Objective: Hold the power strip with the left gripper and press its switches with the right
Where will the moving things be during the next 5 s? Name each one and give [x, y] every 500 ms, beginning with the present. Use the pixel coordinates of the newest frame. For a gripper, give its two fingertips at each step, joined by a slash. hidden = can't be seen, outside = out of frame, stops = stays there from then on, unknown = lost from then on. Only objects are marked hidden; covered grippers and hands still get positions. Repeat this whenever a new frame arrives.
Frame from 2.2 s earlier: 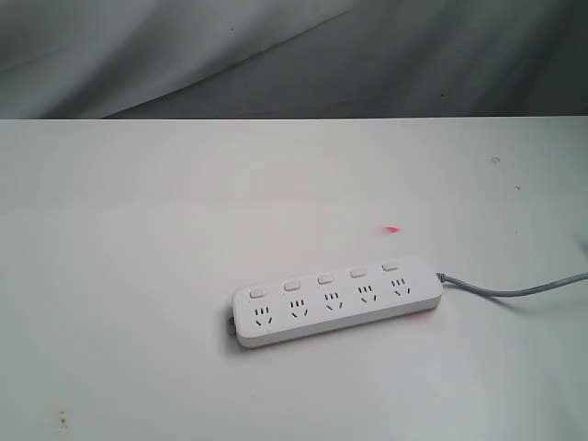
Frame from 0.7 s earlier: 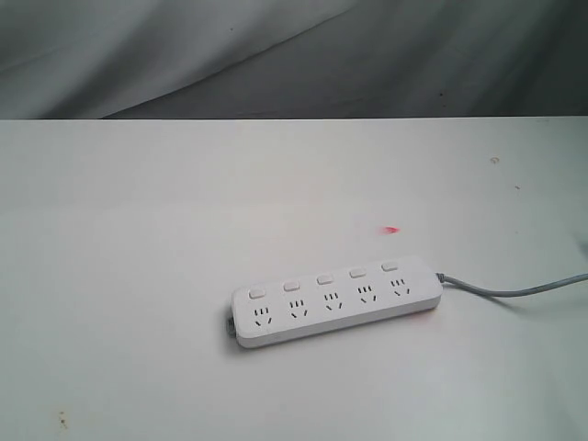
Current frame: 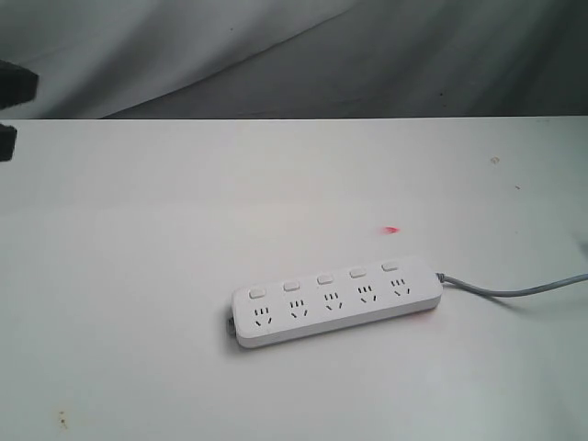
robot's left gripper: [12, 85]/[12, 85] [70, 145]/[70, 145] [71, 184]/[71, 184] [88, 191]/[88, 191] [157, 218]/[150, 287] [228, 233]/[233, 289] [241, 256]/[241, 315] [242, 266]/[243, 322] [241, 272]/[243, 321] [241, 278]/[243, 320] [241, 278]/[243, 320]

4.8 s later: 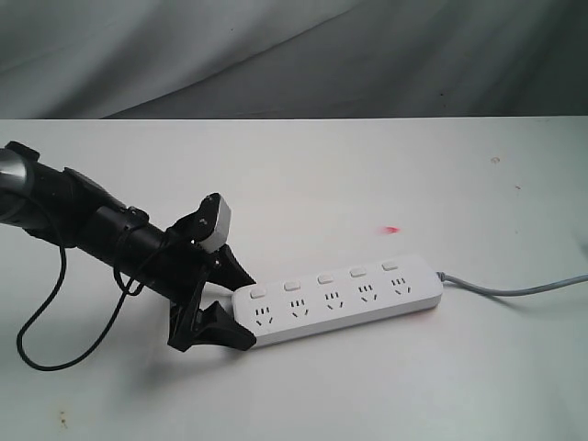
robot's right gripper: outside outside outside outside outside outside outside outside [447, 63]/[447, 63] [298, 217]/[304, 189] [275, 241]/[282, 215]

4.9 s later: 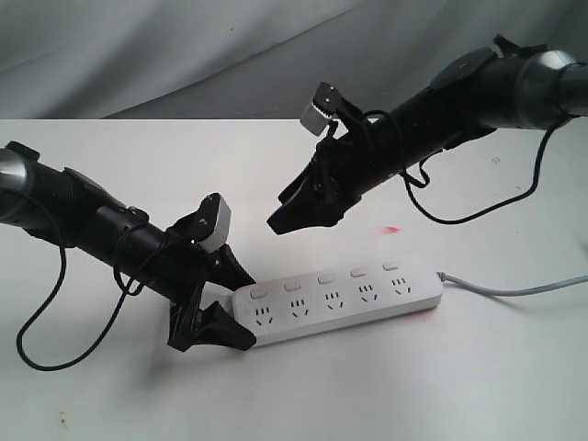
robot's right gripper: [276, 227]/[285, 202] [256, 275]/[259, 240] [258, 286]/[261, 251] [258, 285]/[261, 250] [257, 290]/[261, 256] [258, 296]/[261, 261] [271, 246]/[274, 210] [285, 273]/[288, 239] [292, 283]/[294, 248] [295, 281]/[297, 246] [298, 283]/[302, 248]

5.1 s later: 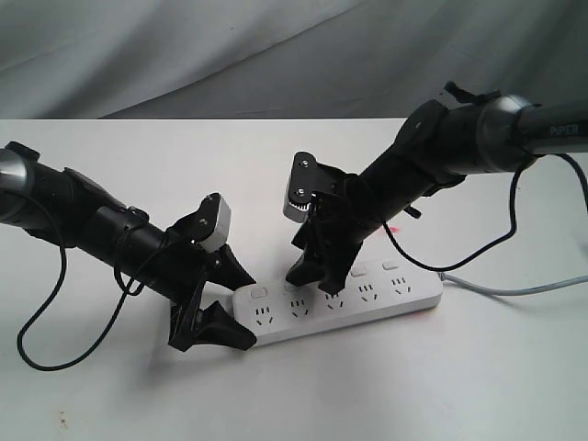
robot's right gripper: [298, 284]/[302, 249] [295, 284]/[299, 249] [286, 288]/[293, 254] [310, 236]/[317, 200] [318, 271]/[323, 237] [322, 272]/[327, 238] [330, 273]/[335, 238] [319, 272]/[325, 236] [358, 247]/[365, 213] [351, 262]/[358, 229] [352, 270]/[359, 238]

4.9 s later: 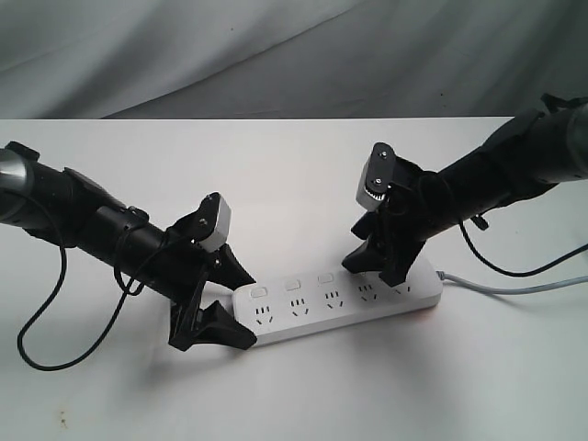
robot's right gripper: [353, 266]/[360, 233] [358, 273]/[366, 241] [360, 257]/[370, 224] [398, 230]/[409, 199] [391, 255]/[401, 226] [391, 262]/[401, 234] [391, 226]/[405, 198] outside outside stops

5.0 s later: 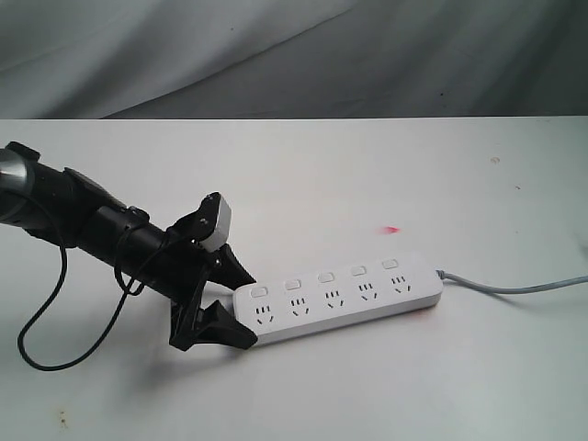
robot's left gripper: [242, 278]/[244, 319] [242, 278]/[244, 319] [242, 278]/[244, 319] [242, 278]/[244, 319] [242, 278]/[244, 319] [242, 278]/[244, 319] [242, 278]/[244, 319] [242, 278]/[244, 319] [242, 277]/[244, 318] [243, 272]/[247, 315] [199, 149]/[235, 196]

